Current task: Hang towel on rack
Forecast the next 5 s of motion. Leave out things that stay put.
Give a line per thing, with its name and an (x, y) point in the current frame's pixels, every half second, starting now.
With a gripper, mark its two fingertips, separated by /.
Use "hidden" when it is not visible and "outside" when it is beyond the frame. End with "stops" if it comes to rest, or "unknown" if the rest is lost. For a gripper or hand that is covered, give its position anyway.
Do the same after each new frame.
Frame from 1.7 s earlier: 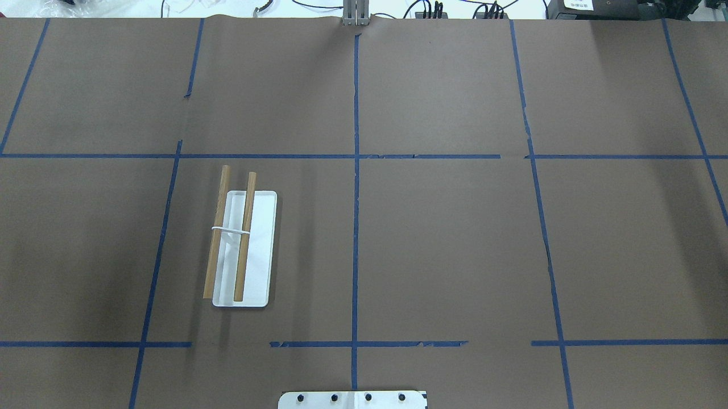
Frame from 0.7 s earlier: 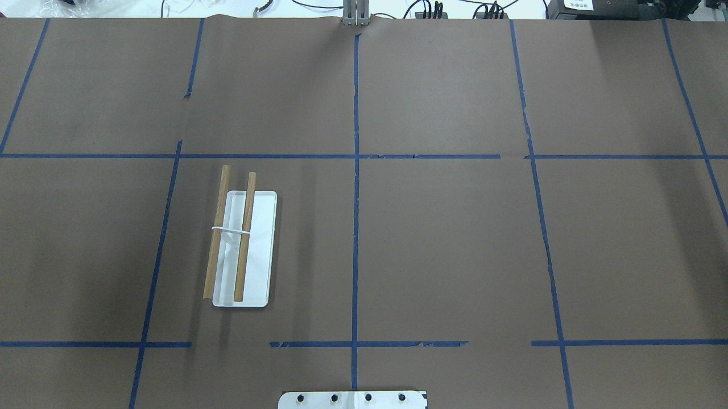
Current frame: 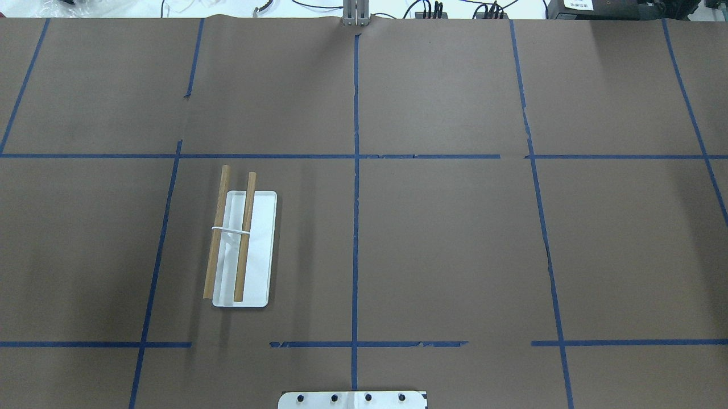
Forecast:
purple towel: hidden hidden hidden hidden hidden hidden hidden (408, 208) (391, 213) (370, 219) (348, 225)
robot's left gripper: outside outside outside outside outside outside outside (100, 115)/(130, 97) (224, 155)/(259, 124) (278, 189)/(311, 157) (303, 212)/(333, 183)
robot's right gripper: outside outside outside outside outside outside (591, 116)/(592, 117) (447, 148)/(448, 149) (370, 180)/(371, 181) (344, 183)/(345, 184) (340, 183)/(341, 183)

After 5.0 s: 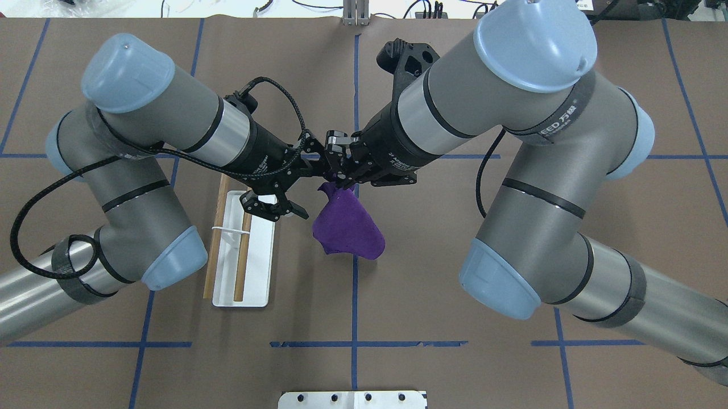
purple towel: (346, 226) (351, 229) (346, 229) (318, 235) (291, 234) (266, 231) (240, 227) stops
robot's left gripper: (305, 213)/(334, 185) (319, 215)/(340, 195) (330, 206)/(330, 206) (295, 214)/(296, 213) (206, 213)/(207, 212) (137, 201)/(138, 201) (136, 201)/(141, 199) (128, 200)/(151, 190) (61, 176)/(99, 171) outside outside
robot's right gripper: (340, 183)/(341, 183) (340, 183)/(341, 183) (343, 182)/(344, 183) (383, 181)/(417, 192) (416, 171)/(464, 190) (424, 171)/(472, 190) (424, 171)/(472, 190) (441, 162)/(488, 182) (572, 154)/(618, 168) (725, 173)/outside outside

